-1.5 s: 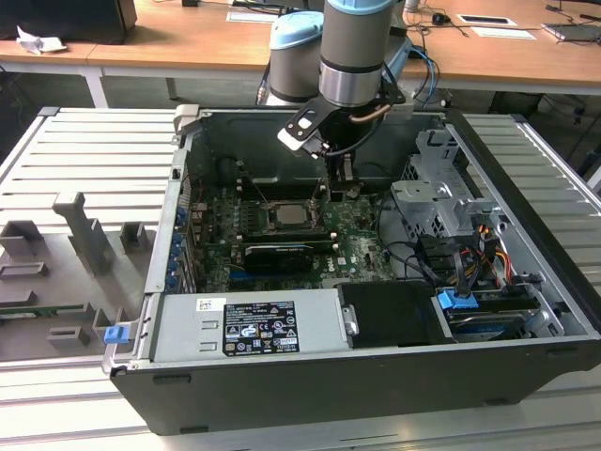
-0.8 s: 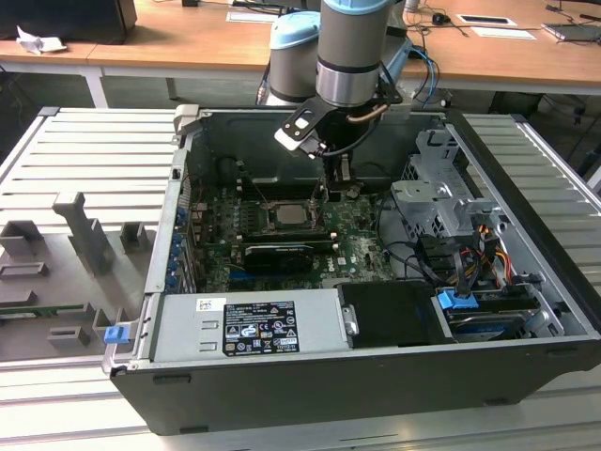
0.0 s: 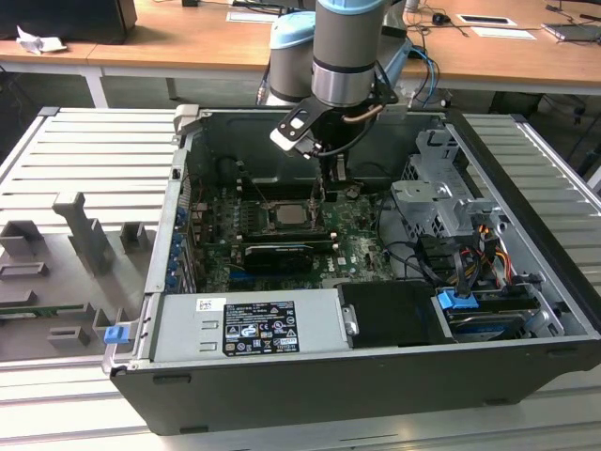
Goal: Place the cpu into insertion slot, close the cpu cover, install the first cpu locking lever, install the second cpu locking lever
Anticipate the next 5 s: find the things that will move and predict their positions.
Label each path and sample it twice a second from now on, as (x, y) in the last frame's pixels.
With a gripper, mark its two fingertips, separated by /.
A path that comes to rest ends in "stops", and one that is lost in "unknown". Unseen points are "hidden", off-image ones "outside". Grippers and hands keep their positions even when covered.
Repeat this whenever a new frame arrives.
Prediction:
metal CPU socket cover: (316, 199) (315, 199) (313, 199) (306, 204) (298, 210) (292, 215) stops
gripper: (329, 204)/(329, 203) (327, 204)/(327, 204) (325, 204)/(325, 204) (323, 204)/(323, 204) (320, 204)/(320, 204) (311, 204)/(311, 204) (305, 204)/(305, 204) (300, 205)/(300, 204) (293, 205)/(293, 204) stops

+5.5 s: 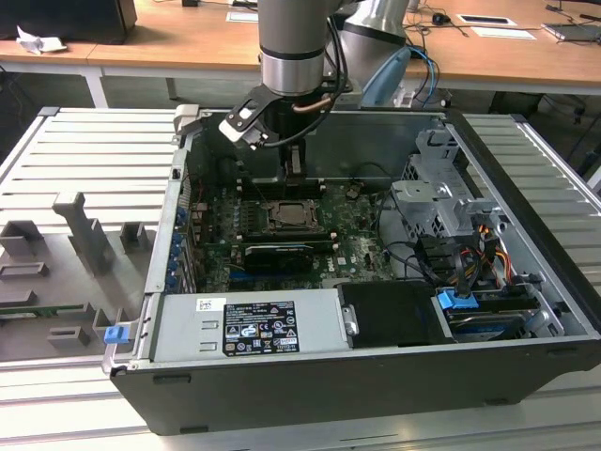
gripper: (292, 198)/(292, 198) (292, 195)/(292, 195) (292, 189)/(292, 188) stops

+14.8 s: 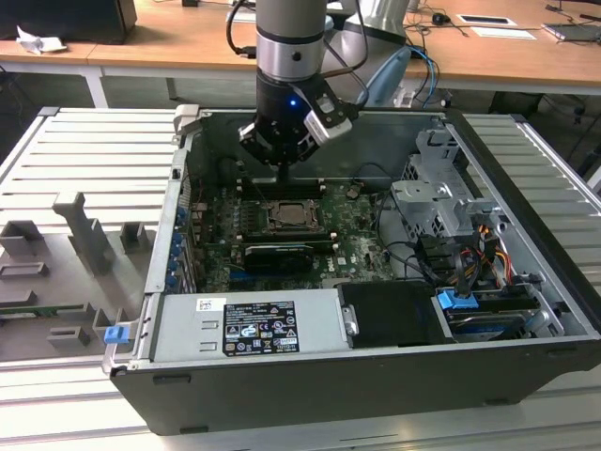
gripper: (283, 185)/(282, 185) (281, 187)/(280, 187) (276, 188)/(275, 188) (268, 189)/(268, 189) (268, 191)/(268, 191) (267, 191)/(266, 191) (265, 191)/(264, 191) (259, 192)/(259, 192) (252, 192)/(251, 192) (247, 192)/(247, 192) (244, 192)/(244, 192)

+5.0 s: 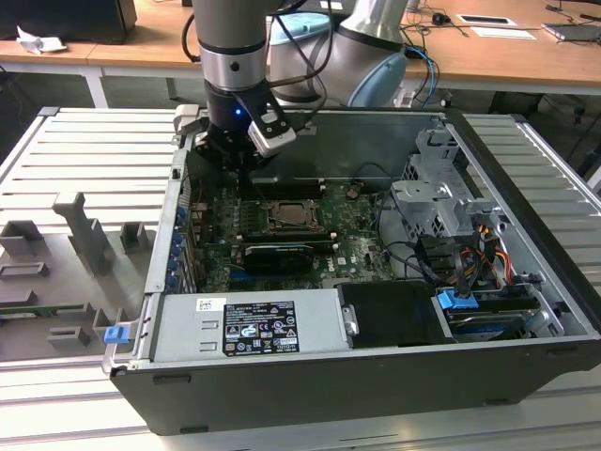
gripper: (244, 192)/(244, 192) (242, 192)/(241, 192) (241, 192)/(240, 192) (239, 192)/(239, 192) (239, 190)/(239, 190) (240, 186)/(239, 187) (246, 185)/(246, 185) (251, 185)/(251, 185) (253, 185)/(253, 185) stops

